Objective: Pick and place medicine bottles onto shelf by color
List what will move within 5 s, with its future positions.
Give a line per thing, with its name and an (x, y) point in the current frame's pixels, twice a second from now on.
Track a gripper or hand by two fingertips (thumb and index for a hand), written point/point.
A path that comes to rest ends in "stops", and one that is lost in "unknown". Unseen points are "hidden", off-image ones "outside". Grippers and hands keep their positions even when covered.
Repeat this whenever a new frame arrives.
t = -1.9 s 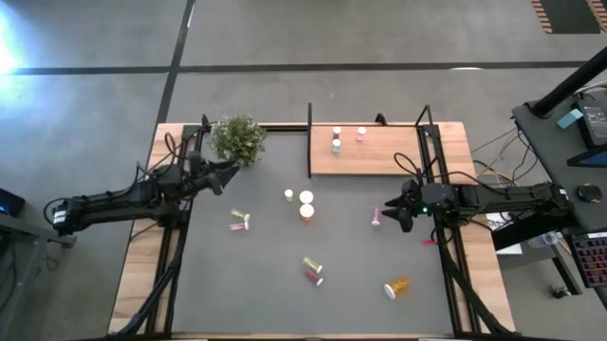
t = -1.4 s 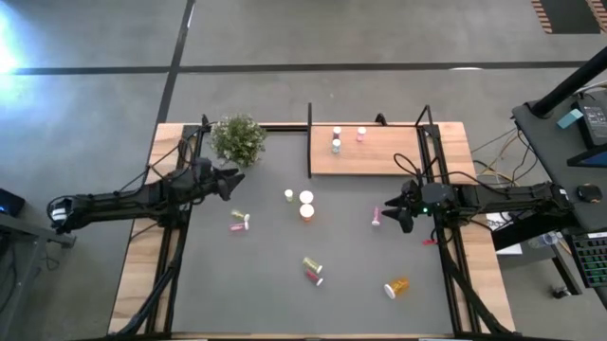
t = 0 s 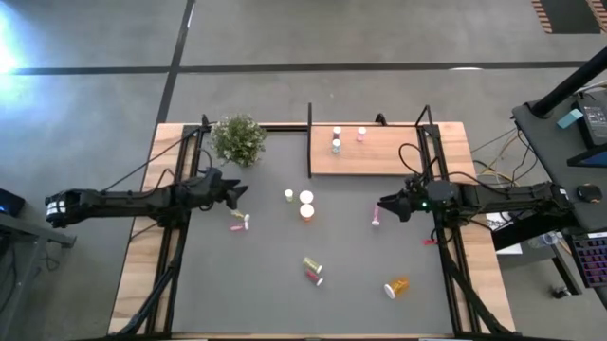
robot's left gripper: (240, 180)/(247, 185) (239, 173)/(244, 178) (235, 169)/(239, 174) (236, 170)/(240, 175) stops
robot's right gripper: (376, 206)/(380, 202) (376, 200)/(380, 195) (375, 197)/(379, 193) (371, 188)/(375, 186) (359, 187)/(370, 185) (342, 186)/(355, 187) (316, 200)/(331, 202) (299, 206)/(324, 207) (297, 209)/(320, 209) (302, 210)/(315, 209) (302, 207)/(315, 208)

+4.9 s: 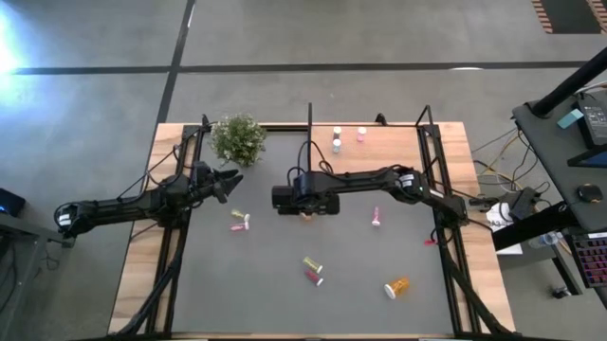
orange pill bottle: (306, 212) (340, 186) (373, 160) (382, 146) (380, 138) stops
gloved human hand: outside outside outside (392, 336)/(392, 321) (388, 332)/(389, 316) (388, 326)/(388, 310) (390, 324)/(389, 307) (390, 322)/(389, 304) outside outside outside
robot's right gripper: (302, 209)/(314, 209) (326, 191)/(338, 193) (368, 156)/(378, 162) (385, 137)/(392, 146) (377, 129)/(384, 137) (380, 129)/(387, 138) (381, 128)/(388, 137) (380, 117)/(393, 131) (353, 121)/(373, 130) (338, 134)/(357, 145) (316, 179)/(338, 184)

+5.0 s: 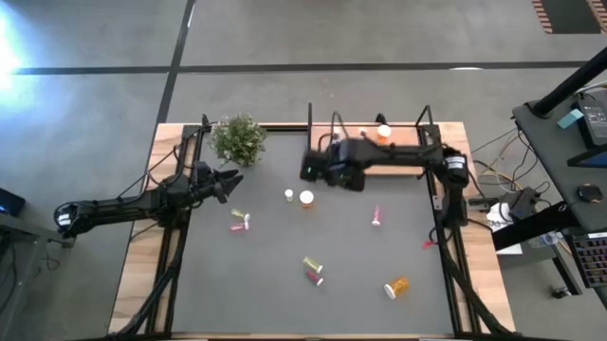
robot's right gripper: (316, 179)/(338, 184) (307, 202)/(330, 201) (299, 206)/(321, 202) (288, 207)/(307, 195) (280, 200)/(296, 184) (281, 198)/(297, 183) (285, 195)/(294, 186) (287, 194)/(292, 189) (285, 195)/(290, 190) (286, 191)/(292, 186) (318, 181)/(325, 177)

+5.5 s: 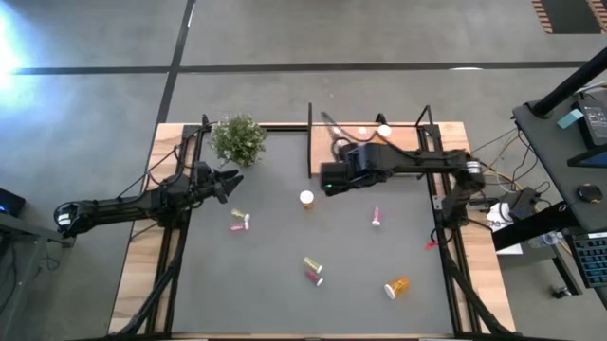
gloved human hand: outside outside outside outside outside (398, 338)/(403, 326) (400, 328)/(404, 314) (399, 323)/(402, 308) (401, 322)/(403, 306) (406, 321)/(406, 304) (406, 329)/(408, 313)
robot's right gripper: (348, 177)/(355, 175) (386, 175)/(393, 179) (395, 161)/(400, 167) (394, 153)/(397, 159) (394, 150)/(396, 156) (402, 140)/(404, 146) (402, 134)/(405, 139) (402, 131)/(405, 136) (401, 131)/(405, 137) (401, 128)/(407, 137) (402, 119)/(410, 132)

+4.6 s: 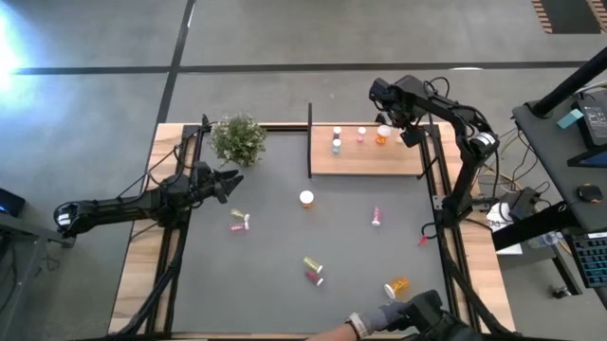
robot's right gripper: (402, 126)/(408, 136) (402, 118)/(410, 130) (383, 125)/(393, 136) (354, 157)/(371, 164) (319, 184)/(338, 186) (300, 197)/(319, 190) (298, 199)/(317, 190) (296, 205)/(314, 195) (298, 199)/(311, 193) (300, 198)/(310, 193) (322, 185)/(334, 184)

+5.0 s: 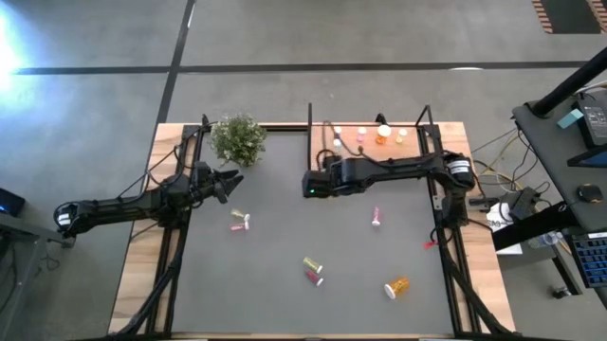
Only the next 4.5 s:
robot's right gripper: (322, 185)/(334, 184) (356, 167)/(367, 171) (380, 151)/(390, 158) (383, 145)/(392, 152) (381, 142)/(389, 150) (380, 142)/(389, 149) (378, 139)/(392, 149) (384, 134)/(402, 145) (390, 166)/(410, 174) (387, 202)/(407, 206)

